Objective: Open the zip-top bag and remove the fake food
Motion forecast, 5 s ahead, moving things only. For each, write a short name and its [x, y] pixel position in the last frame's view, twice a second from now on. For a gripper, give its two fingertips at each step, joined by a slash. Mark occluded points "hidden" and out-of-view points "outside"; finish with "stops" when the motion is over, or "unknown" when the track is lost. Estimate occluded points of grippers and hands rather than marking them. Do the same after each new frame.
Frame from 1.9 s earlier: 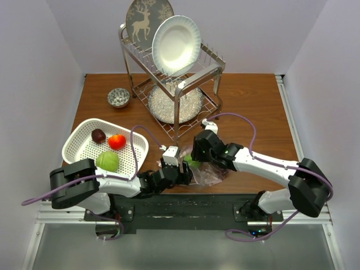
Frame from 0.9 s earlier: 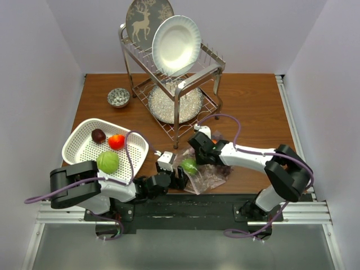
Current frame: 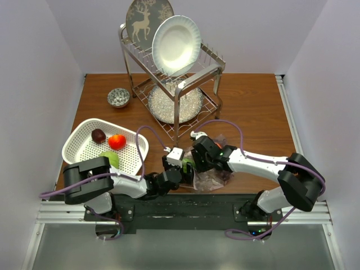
small green fake fruit: [188, 165] [183, 167] [173, 169] [161, 165] [149, 158] [136, 151] stops
fake orange: [215, 149] [222, 146] [222, 147] hidden hidden hidden hidden [220, 147] [220, 147] [219, 148] [217, 151]
robot's left gripper: [180, 165]/[195, 169] [179, 167]/[191, 170] [167, 174]/[180, 176] [148, 169]/[163, 168] [126, 148]/[140, 142] [118, 148]/[136, 140] [137, 147]/[151, 144] [166, 168]/[175, 169] [178, 168]/[181, 169] [182, 173]/[182, 173] [182, 177]/[182, 177]
robot's right gripper: [196, 169]/[199, 167] [206, 161]/[207, 161] [211, 159]/[212, 159] [211, 160]/[212, 160] [212, 160]/[212, 160] [209, 159]/[214, 159] [211, 157]/[219, 157] [218, 154]/[231, 155] [222, 144]/[235, 145] [221, 143]/[225, 143] [223, 143]/[223, 143]

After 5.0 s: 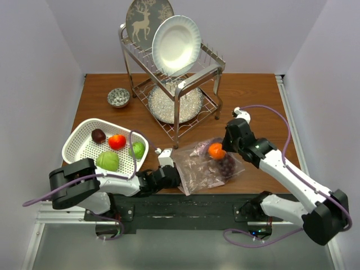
fake orange: [217, 151] [207, 160] [207, 160] [208, 159] [201, 166] [194, 168] [189, 168] [172, 164] [142, 147] [132, 160] [128, 163]
robot's left gripper: [182, 178]/[182, 178] [183, 177]/[183, 177] [184, 172]/[189, 172] [185, 168]/[194, 171] [186, 169]/[200, 174] [191, 167]/[205, 173] [190, 167]/[202, 171] [172, 166]/[185, 169] [139, 151]/[153, 148] [118, 159]/[133, 151] [123, 153]/[138, 147]
robot's right gripper: [223, 143]/[223, 143] [223, 144]/[227, 144] [217, 146]/[220, 146] [213, 148]/[215, 148] [209, 159]/[211, 159] [203, 163]/[206, 163] [205, 162]/[207, 162] [212, 160]/[213, 160] [211, 159]/[213, 159] [210, 158]/[213, 158] [211, 154]/[219, 154]

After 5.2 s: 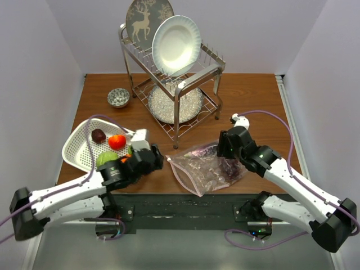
purple fake eggplant: [207, 151] [205, 151] [200, 153] [200, 153] [202, 156] [202, 156] [204, 153] [205, 151] [200, 154] [195, 158] [194, 158]
dark purple fake grapes: [229, 166] [229, 165] [229, 166] [229, 166] [230, 166] [230, 165] [229, 163] [229, 161] [227, 164] [222, 168] [221, 167]
robot's left gripper: [151, 157]/[162, 157] [180, 167]/[182, 167] [182, 173]/[182, 173] [179, 177]/[179, 177] [182, 172]/[186, 173] [184, 166]/[191, 167] [184, 166]/[191, 167] [183, 166]/[191, 167] [179, 164]/[191, 167] [179, 162]/[191, 165] [170, 163]/[181, 164]
robot's right gripper: [217, 148]/[228, 149] [208, 144]/[217, 144] [198, 146]/[205, 146] [194, 143]/[202, 143] [191, 150]/[198, 149] [195, 155]/[203, 153] [214, 142]/[223, 142] [214, 143]/[223, 144] [209, 145]/[218, 145] [197, 151]/[206, 148] [199, 150]/[207, 147]

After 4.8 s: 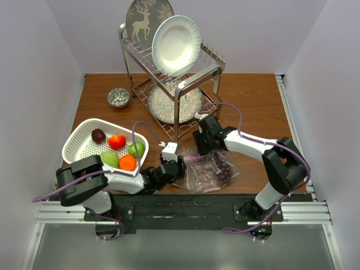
purple fake eggplant: [194, 158] [192, 157] [192, 157] [193, 157] [195, 164] [195, 165] [195, 165] [195, 164] [195, 166] [190, 167] [181, 169]
robot's left gripper: [176, 163]/[185, 165] [167, 160]/[179, 160] [172, 157]/[181, 158] [177, 157]/[183, 158] [182, 168]/[185, 169] [184, 171]/[192, 175] [190, 170]/[194, 173] [188, 171]/[193, 173] [184, 173]/[189, 176] [179, 172]/[184, 175] [170, 173]/[175, 176]
robot's right gripper: [198, 150]/[207, 147] [198, 150]/[206, 147] [197, 150]/[204, 147] [197, 150]/[204, 147] [197, 151]/[203, 149] [193, 153]/[199, 151] [191, 154]/[198, 152] [196, 150]/[207, 147] [212, 141]/[213, 141] [212, 142]/[217, 142] [211, 144]/[224, 143]

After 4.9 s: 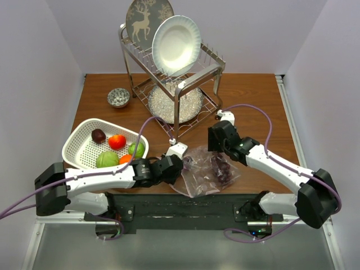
purple fake eggplant: [183, 168] [163, 178] [143, 161] [117, 134] hidden hidden [88, 152] stops
robot's left gripper: [171, 172]/[176, 175] [154, 181]/[159, 184] [135, 171]/[141, 172] [124, 143]/[130, 141] [92, 151]/[96, 147] [82, 158]/[95, 143] [111, 143]/[125, 135] [157, 172]/[168, 172] [170, 178]/[173, 178] [171, 181]/[180, 181] [179, 180]/[179, 180]
robot's right gripper: [211, 144]/[224, 143] [210, 146]/[224, 145] [209, 147]/[222, 146] [207, 149]/[220, 147] [208, 151]/[221, 149] [208, 152]/[221, 150] [210, 152]/[224, 150] [214, 152]/[229, 150] [214, 153]/[229, 152] [216, 156]/[226, 155] [220, 148]/[220, 148]

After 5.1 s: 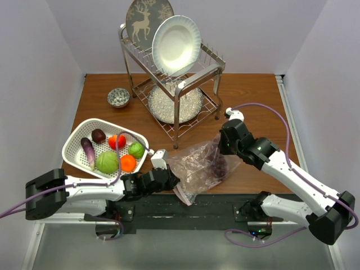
dark purple fake grapes: [219, 165] [212, 168] [213, 167] [214, 165] [214, 165] [214, 165] [213, 164] [210, 162] [208, 162] stops
robot's left gripper: [179, 179]/[179, 179] [180, 178]/[180, 178] [177, 176]/[184, 177] [173, 180]/[174, 180] [173, 183]/[173, 183] [182, 179]/[185, 179] [188, 179]/[198, 181] [196, 178]/[206, 181] [198, 179]/[204, 181] [184, 181]/[191, 185] [189, 180]/[193, 182]
robot's right gripper: [220, 145]/[220, 145] [219, 144]/[219, 144] [223, 145]/[225, 145] [224, 151]/[236, 150] [223, 150]/[236, 149] [223, 152]/[235, 152] [226, 159]/[227, 159] [220, 166]/[220, 166] stops

